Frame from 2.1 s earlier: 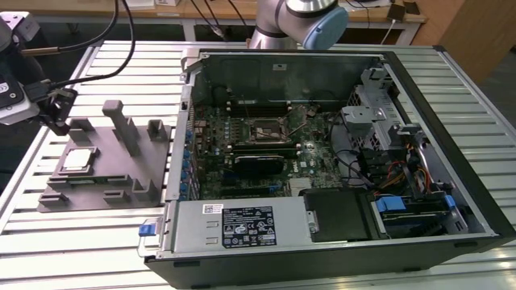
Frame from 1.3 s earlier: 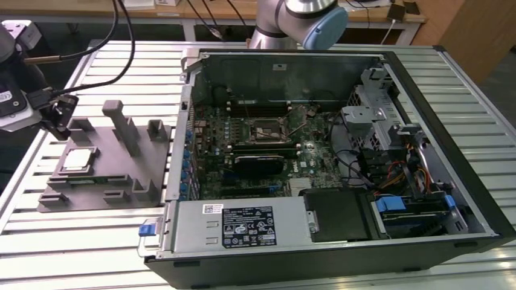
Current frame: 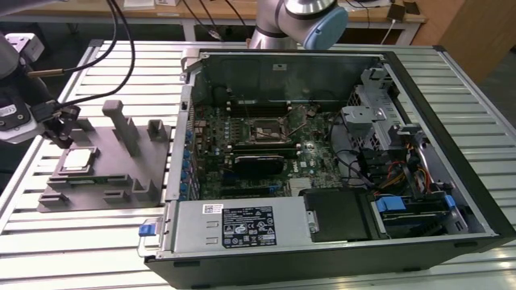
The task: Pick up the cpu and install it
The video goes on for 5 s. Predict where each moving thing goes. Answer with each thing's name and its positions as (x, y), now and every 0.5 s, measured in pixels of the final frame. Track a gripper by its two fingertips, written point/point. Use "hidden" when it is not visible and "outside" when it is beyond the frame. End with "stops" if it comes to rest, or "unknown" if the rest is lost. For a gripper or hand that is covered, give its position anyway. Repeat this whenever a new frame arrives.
gripper: (74, 149)/(74, 149) (76, 151)/(76, 151) (78, 153)/(77, 154) (79, 155)/(78, 155) (79, 156)/(78, 156) (80, 157)/(79, 157) (81, 158)/(81, 158) (82, 159)/(82, 159) (82, 159)/(82, 159) (83, 159)/(82, 159) (89, 159)/(76, 160)

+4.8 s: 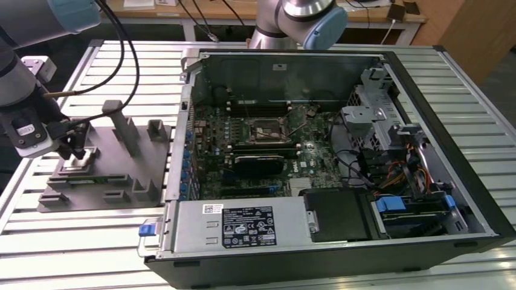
gripper: (86, 159)/(79, 160) (90, 159)/(74, 160) (94, 158)/(69, 159) (94, 159)/(70, 160) (95, 160)/(70, 161) stops

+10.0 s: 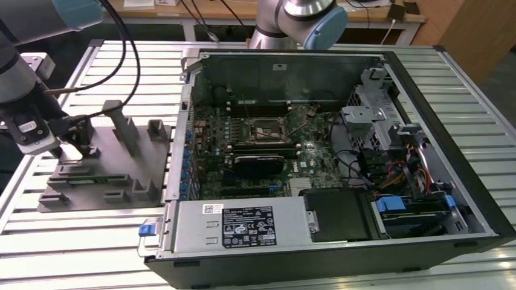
silver square CPU: (73, 152) (70, 149) (68, 146) (65, 143) (63, 140) (61, 137) (58, 134) (56, 130) (52, 126) (49, 122) (45, 116)
gripper: (92, 157)/(69, 158) (90, 154)/(67, 155) (88, 151)/(65, 152) (86, 148)/(63, 149) (85, 145)/(61, 147) (84, 143)/(59, 144) (82, 140)/(57, 142) (79, 136)/(54, 138) (77, 132)/(51, 133) (74, 127)/(48, 129) (70, 122)/(44, 124)

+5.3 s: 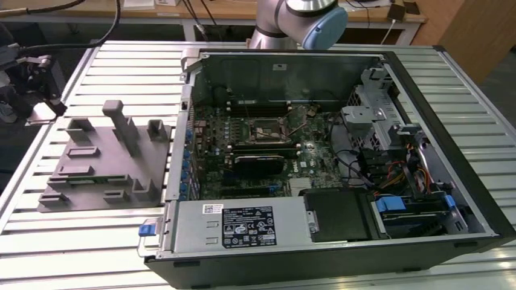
silver square CPU: (42, 113) (37, 107) (33, 100) (28, 93) (25, 89) (25, 88) (27, 88) (35, 88) (42, 88) (53, 87) (65, 87)
gripper: (68, 118)/(42, 120) (65, 113)/(38, 115) (62, 107)/(34, 109) (58, 101)/(30, 103) (55, 95)/(26, 97) (54, 94)/(25, 97) (58, 94)/(29, 97) (65, 94)/(36, 97) (73, 94)/(44, 97) (81, 94)/(53, 96) (92, 94)/(64, 96)

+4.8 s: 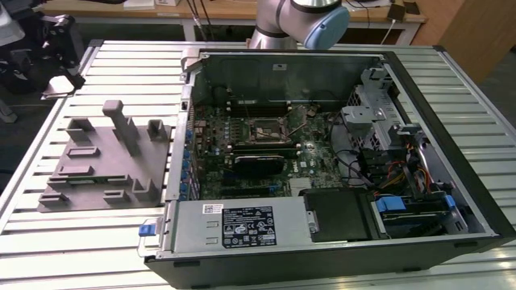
silver square CPU: (59, 87) (75, 87) (91, 86) (107, 86) (121, 86) (135, 86) (150, 86) (164, 86) (178, 86) (192, 85) (206, 85)
gripper: (88, 94)/(59, 96) (99, 94)/(71, 96) (116, 94)/(88, 96) (129, 93)/(101, 96) (142, 93)/(115, 96) (156, 93)/(128, 96) (169, 93)/(141, 95) (182, 93)/(155, 95) (196, 93)/(168, 95) (209, 93)/(182, 95) (222, 93)/(195, 95)

